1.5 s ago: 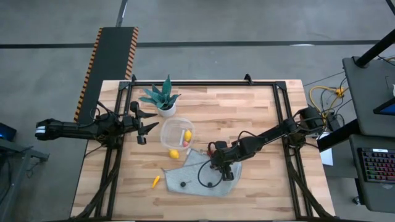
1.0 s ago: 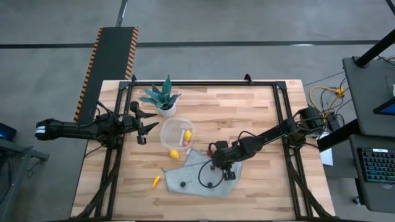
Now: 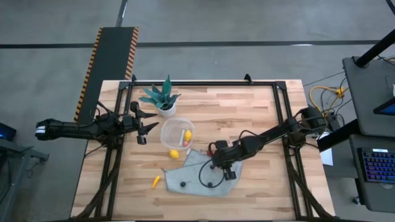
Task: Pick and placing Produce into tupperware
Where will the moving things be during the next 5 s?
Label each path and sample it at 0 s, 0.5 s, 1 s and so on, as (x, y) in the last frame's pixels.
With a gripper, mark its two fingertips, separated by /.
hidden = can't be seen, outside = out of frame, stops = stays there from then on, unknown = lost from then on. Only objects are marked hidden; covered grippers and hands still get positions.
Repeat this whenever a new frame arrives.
brown round fruit: hidden hidden hidden (212, 143) (207, 132) (201, 123) (191, 122) (184, 125) stops
robot's right gripper: (216, 165)/(216, 165) (212, 160)/(212, 160) (211, 149)/(211, 149) (211, 147)/(211, 147) (205, 135)/(205, 135) (200, 121)/(200, 121) (190, 121)/(190, 121) (181, 125)/(181, 125) stops

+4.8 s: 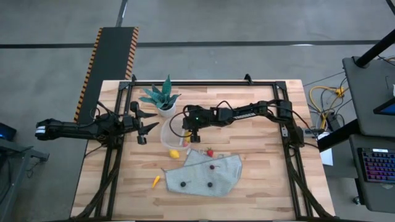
robot's right gripper: (182, 127)/(182, 127) (182, 127)/(182, 127) (182, 128)/(182, 128) (182, 129)/(182, 128) (182, 131)/(182, 126) (184, 126)/(183, 121) (198, 123)/(198, 117) (221, 130)/(220, 125) (226, 146)/(224, 141) (220, 154)/(218, 148) (216, 164)/(214, 159)

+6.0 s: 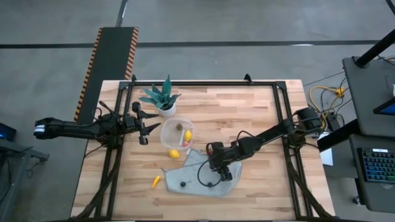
dark red cherry: (212, 167) (212, 167) (212, 167) (212, 167) (212, 167) (210, 167) (208, 167) (202, 165) (193, 152) (186, 139) (182, 132)
robot's right gripper: (213, 171)/(211, 164) (211, 171)/(210, 164) (212, 170)/(210, 164) (212, 169)/(211, 165) (211, 169)/(210, 165) (211, 168)/(211, 166) (208, 169)/(207, 167) (202, 167)/(201, 165) (193, 153)/(193, 151) (186, 141)/(186, 139) (182, 131)/(181, 130)

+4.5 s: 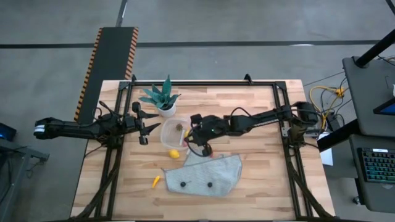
dark red cherry: (186, 139) (182, 132) (180, 128) (181, 129) stops
robot's right gripper: (186, 141)/(186, 139) (182, 131)/(181, 130) (180, 128)/(180, 127) (183, 127)/(183, 126) (184, 128)/(183, 125) (184, 129)/(183, 125) (195, 129)/(194, 125) (206, 140)/(204, 136) (212, 145)/(211, 141) (209, 143)/(212, 135) (208, 148)/(213, 141)

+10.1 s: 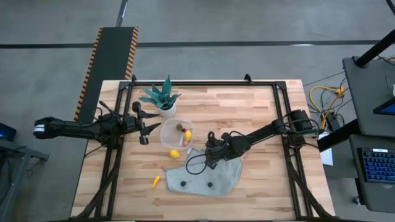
robot's right gripper: (211, 152)/(213, 148) (208, 152)/(210, 148) (199, 146)/(200, 142) (186, 137)/(187, 132) (179, 137)/(180, 132) (178, 138)/(179, 134) (179, 139)/(180, 133) (179, 140)/(180, 133) (183, 139)/(183, 132) (194, 149)/(194, 142) (210, 167)/(209, 159)

